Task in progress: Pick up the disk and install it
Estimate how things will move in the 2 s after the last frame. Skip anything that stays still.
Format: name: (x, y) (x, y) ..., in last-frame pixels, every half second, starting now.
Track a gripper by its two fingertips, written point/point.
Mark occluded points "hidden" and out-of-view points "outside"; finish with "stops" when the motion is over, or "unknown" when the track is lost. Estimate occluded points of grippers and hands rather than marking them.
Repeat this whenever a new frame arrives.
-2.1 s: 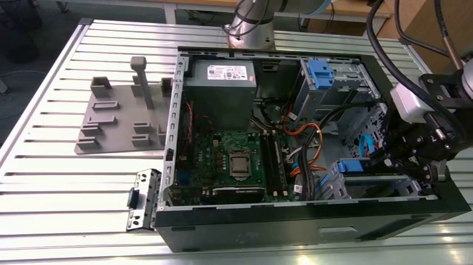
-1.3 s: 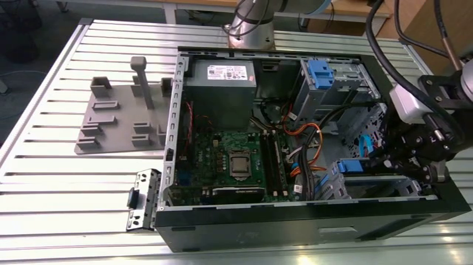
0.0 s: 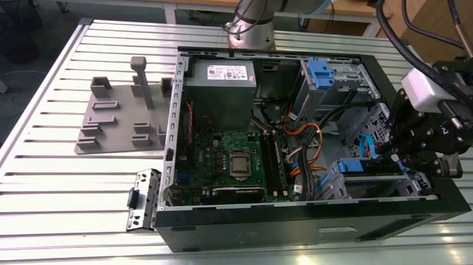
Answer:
gripper: (381, 152)/(384, 159) (386, 157)/(386, 157) (389, 156)/(389, 156) (396, 151)/(396, 151) (399, 148)/(399, 148)

